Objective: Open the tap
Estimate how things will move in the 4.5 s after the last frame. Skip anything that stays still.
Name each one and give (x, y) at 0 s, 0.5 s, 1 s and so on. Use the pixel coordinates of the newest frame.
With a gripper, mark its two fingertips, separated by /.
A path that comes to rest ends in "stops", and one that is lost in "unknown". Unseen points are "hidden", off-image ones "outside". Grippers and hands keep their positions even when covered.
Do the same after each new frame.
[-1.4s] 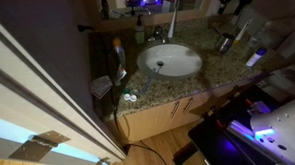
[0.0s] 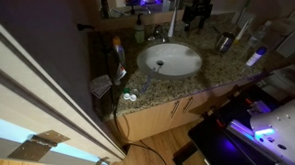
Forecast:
black robot gripper: (186, 31)/(201, 28) (172, 25)/(187, 25) (160, 23)/(176, 24) (156, 28)/(171, 29) (154, 31)/(168, 32) (157, 31)/(167, 32) (160, 30)/(165, 32) outside outside outside

